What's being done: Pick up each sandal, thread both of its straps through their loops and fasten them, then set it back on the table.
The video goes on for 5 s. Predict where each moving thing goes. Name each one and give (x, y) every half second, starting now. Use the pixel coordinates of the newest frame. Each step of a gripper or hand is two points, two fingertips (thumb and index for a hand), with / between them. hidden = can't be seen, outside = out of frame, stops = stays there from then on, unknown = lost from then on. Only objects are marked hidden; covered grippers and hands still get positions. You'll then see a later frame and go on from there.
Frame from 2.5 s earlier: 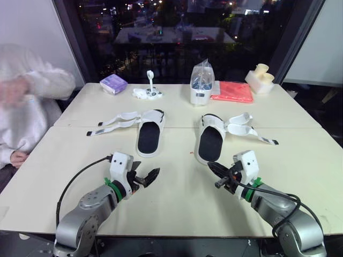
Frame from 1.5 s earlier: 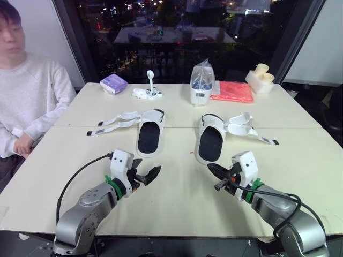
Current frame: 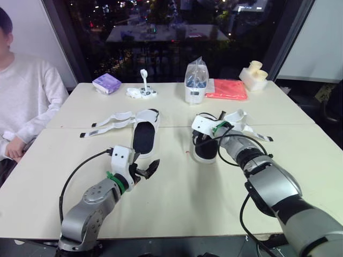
white sandal with black insole: (207, 136) (204, 153) (201, 171) (195, 183) (197, 186) (198, 186) (199, 187) stops
left gripper: (160, 159)/(140, 153) (163, 161)/(145, 153) (166, 163)/(149, 152) (167, 168)/(152, 154) (165, 179)/(155, 159) (168, 175)/(165, 173) (172, 181)/(170, 178) (175, 181)/(174, 178) (176, 181)/(175, 178) stops
right gripper: (199, 132)/(209, 126) (192, 152)/(200, 148) (186, 172)/(192, 169) (180, 185)/(184, 183) (200, 161)/(212, 177) (217, 158)/(219, 133) (211, 162)/(220, 148) (194, 147)/(198, 147) (188, 123)/(195, 129) (193, 116)/(196, 120) (195, 151)/(198, 153)
hand on the left: (21, 156)/(19, 162) (22, 157)/(19, 162) (22, 157)/(20, 163) (23, 157)/(20, 163) (25, 155)/(23, 161) (26, 154)/(24, 160) stops
hand on the right: (7, 149)/(10, 157) (7, 149)/(10, 157) (8, 149)/(10, 157) (8, 149)/(11, 157) (11, 148)/(14, 156) (12, 147)/(15, 155) (14, 146)/(17, 154) stops

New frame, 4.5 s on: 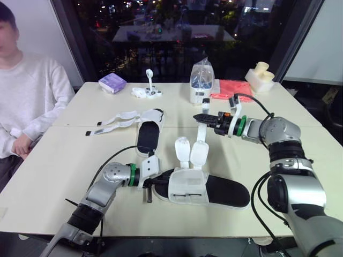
left gripper: (176, 182)/(175, 178) (178, 183)/(177, 179) (178, 185)/(177, 182) (179, 187)/(178, 183) (180, 187)/(179, 184) (181, 188)/(180, 185) (182, 188)/(181, 185) stops
right gripper: (193, 116)/(196, 120) (195, 151)/(198, 153) (191, 206)/(193, 204) (214, 243)/(206, 211) (212, 232)/(206, 205) (205, 209)/(203, 196) (197, 186)/(200, 186) (198, 172)/(201, 172) (199, 170)/(203, 170) (198, 173)/(201, 172) (198, 185)/(201, 180)
hand on the left: (27, 153)/(25, 159) (28, 153)/(26, 158) (29, 152)/(27, 158) (30, 152)/(28, 158) (31, 151)/(29, 157) (32, 150)/(31, 156) stops
hand on the right: (13, 146)/(16, 154) (14, 145)/(17, 153) (15, 144)/(18, 152) (16, 143)/(19, 151) (17, 143)/(21, 151) (19, 142)/(23, 150) stops

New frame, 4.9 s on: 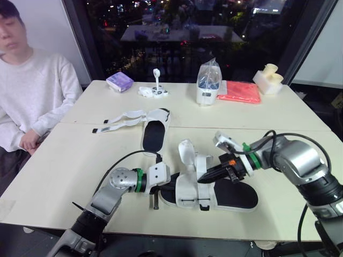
white sandal with black insole: (205, 190) (205, 190) (206, 190) (206, 190) (207, 190) (208, 193) (209, 195) (210, 196) (210, 194) stops
left gripper: (184, 189)/(183, 186) (185, 189)/(184, 186) (185, 189)/(184, 186) (186, 190)/(185, 186) (186, 190)/(185, 187) (187, 193)/(186, 190) (189, 196)/(188, 192) (191, 197)/(190, 194) stops
right gripper: (197, 182)/(200, 180) (203, 201)/(204, 180) (206, 215)/(209, 197) (200, 221)/(205, 210) (197, 226)/(201, 222) (207, 247)/(210, 246) (219, 256)/(222, 256) (214, 218)/(218, 219) (204, 187)/(209, 191) (205, 187)/(212, 192) (207, 188)/(214, 192)

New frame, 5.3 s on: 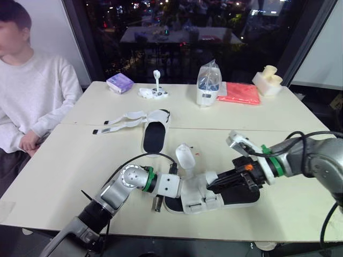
right gripper: (206, 187)/(213, 192) (197, 177)/(204, 181) (198, 177)/(200, 169) (198, 165)/(200, 161) (200, 169)/(203, 167) (195, 164)/(198, 163) (192, 157)/(196, 157) (190, 161)/(193, 161) (192, 173)/(194, 170) (190, 170)/(192, 155) (200, 155)/(207, 143)

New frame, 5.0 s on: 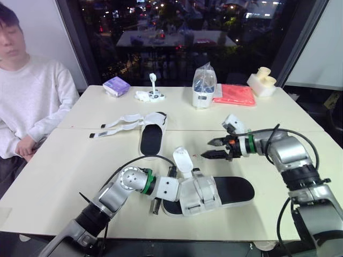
white sandal with black insole: (205, 194) (206, 194) (206, 194) (210, 196) (213, 198) (212, 200) (210, 201) (212, 201) stops
right gripper: (200, 155)/(207, 143) (180, 168)/(185, 161) (163, 154)/(168, 153) (178, 168)/(182, 166) (193, 181)/(196, 179) (206, 219)/(198, 203) (219, 253)/(201, 223) (231, 248)/(220, 220) (229, 245)/(225, 221) (207, 246)/(211, 228) (199, 237)/(202, 234)
hand on the left: (31, 155)/(29, 161) (31, 155)/(29, 161) (31, 155)/(29, 161) (33, 154)/(31, 160) (35, 152)/(33, 159) (34, 152)/(32, 159) (34, 152)/(31, 159) (35, 152)/(33, 158) stops
hand on the right: (17, 147)/(20, 155) (18, 147)/(21, 154) (18, 147)/(21, 154) (19, 146)/(23, 153) (21, 145)/(25, 153) (20, 145)/(25, 153) (20, 144)/(24, 152) (21, 144)/(25, 152) stops

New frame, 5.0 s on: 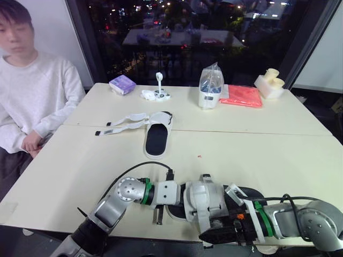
right gripper: (199, 237)/(202, 234) (197, 218)/(200, 216) (195, 199)/(199, 198) (193, 180)/(197, 180) (193, 176)/(197, 176) (197, 179)/(200, 178) (194, 182)/(198, 180) (194, 185)/(198, 182) (193, 184)/(197, 182) (192, 183)/(195, 181) (190, 185)/(194, 183)

